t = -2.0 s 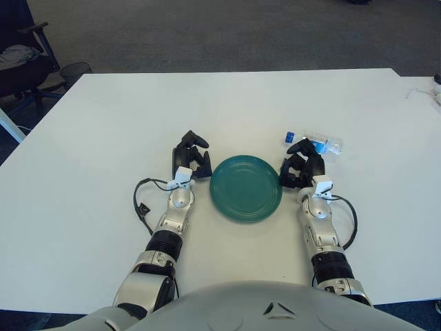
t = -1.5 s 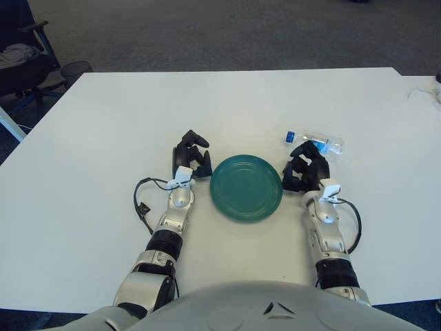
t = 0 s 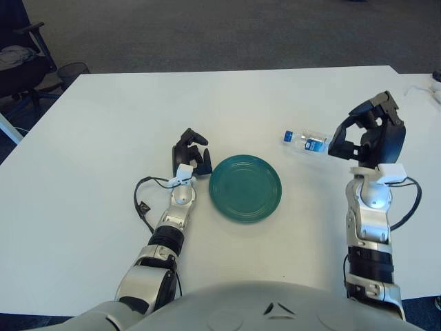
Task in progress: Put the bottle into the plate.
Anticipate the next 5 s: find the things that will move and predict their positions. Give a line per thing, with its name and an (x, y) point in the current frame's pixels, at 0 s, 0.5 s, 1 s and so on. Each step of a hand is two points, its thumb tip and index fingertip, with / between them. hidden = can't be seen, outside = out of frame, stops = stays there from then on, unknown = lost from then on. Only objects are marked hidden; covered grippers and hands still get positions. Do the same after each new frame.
right robot hand: (340, 127)/(343, 124) (329, 129)/(333, 108) (318, 131)/(324, 93) (307, 134)/(314, 77) (316, 152)/(307, 104) (319, 165)/(303, 121) (317, 169)/(300, 127) (315, 168)/(300, 126) (313, 166)/(302, 126) (313, 161)/(306, 124) (314, 159)/(310, 127)

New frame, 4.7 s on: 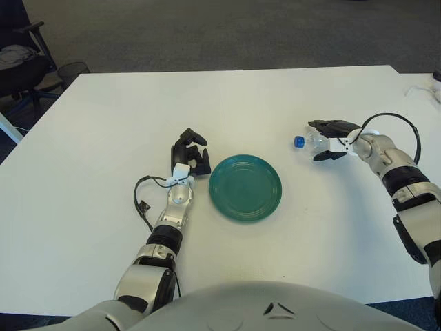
clear plastic bottle with blue cap: (323, 141) (322, 140) (315, 141) (308, 142) (300, 143) (279, 156) (257, 169) (245, 181) (242, 186) (244, 178) (245, 167)
right robot hand: (314, 159)/(308, 123) (314, 159)/(311, 129) (306, 158)/(304, 129) (297, 157)/(297, 128) (289, 155)/(290, 128) (269, 173)/(264, 141) (250, 190)/(238, 153) (240, 203)/(225, 166) (239, 207)/(223, 172) (239, 199)/(225, 164) (237, 187)/(228, 154)

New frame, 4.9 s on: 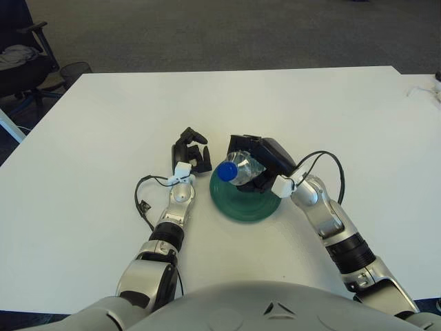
clear plastic bottle with blue cap: (245, 168) (245, 164) (241, 169) (236, 173) (232, 177) stops
right robot hand: (237, 188)/(228, 154) (236, 184)/(229, 151) (238, 187)/(225, 149) (239, 190)/(220, 147) (241, 191)/(217, 145) (244, 189)/(219, 144) (266, 170)/(248, 132) (301, 140)/(294, 111) (328, 118)/(328, 98) (321, 132)/(320, 116) (310, 144)/(309, 133)

